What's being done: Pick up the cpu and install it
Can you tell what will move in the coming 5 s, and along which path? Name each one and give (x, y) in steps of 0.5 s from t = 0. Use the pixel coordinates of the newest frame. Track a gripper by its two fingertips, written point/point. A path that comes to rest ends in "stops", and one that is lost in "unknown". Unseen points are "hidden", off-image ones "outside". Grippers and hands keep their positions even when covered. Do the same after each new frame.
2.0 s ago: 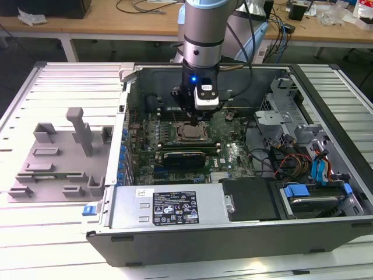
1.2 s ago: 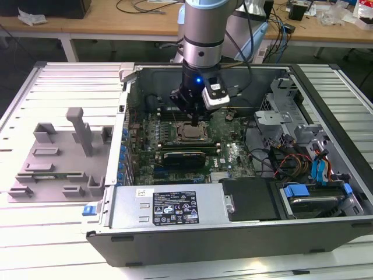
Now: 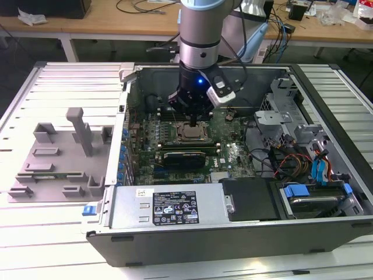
gripper: (194, 125)/(194, 125) (189, 128)/(189, 128) (185, 130)/(185, 130) (182, 133)/(182, 133) (181, 134)/(181, 134) (181, 134)/(181, 134) (181, 134)/(181, 134) (181, 132)/(181, 132) (181, 130)/(181, 130) (184, 130)/(184, 130) (191, 130)/(190, 130)

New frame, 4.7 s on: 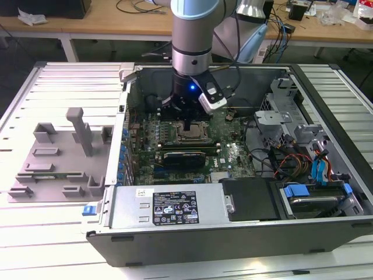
gripper: (187, 130)/(186, 130) (191, 130)/(191, 130) (192, 129)/(191, 129) (192, 128)/(191, 128) (192, 128)/(191, 128) (192, 128)/(191, 128) (192, 125)/(192, 125) (192, 122)/(192, 122) (188, 122)/(188, 122) (185, 122)/(184, 122) (185, 120)/(184, 120)

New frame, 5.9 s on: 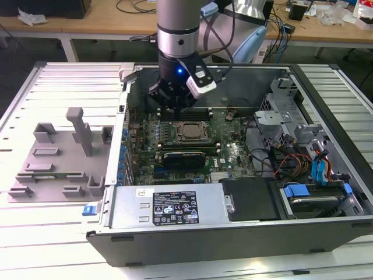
straight metal CPU socket lever: (174, 117) (174, 117) (174, 117) (174, 117) (174, 117) (174, 117) (176, 117) (180, 117) (184, 117) (188, 117) (188, 117)
gripper: (179, 120)/(178, 120) (172, 120)/(172, 120) (172, 118)/(172, 118) (169, 116)/(169, 116) (165, 111)/(165, 111) (164, 108)/(164, 108) (164, 107)/(164, 107) (167, 106)/(167, 106) (173, 106)/(173, 106) (177, 106)/(177, 106) (178, 107)/(178, 107)

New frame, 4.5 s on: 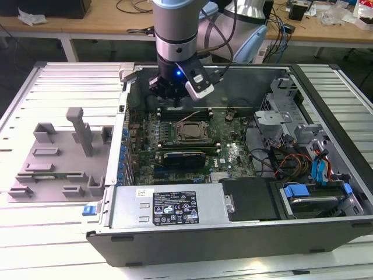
gripper: (177, 106)/(177, 106) (178, 107)/(178, 107) (180, 110)/(180, 110) (183, 113)/(183, 113) (188, 116)/(188, 116) (189, 115)/(189, 115) (190, 116)/(190, 116) (191, 115)/(191, 115) (192, 117)/(191, 117) stops

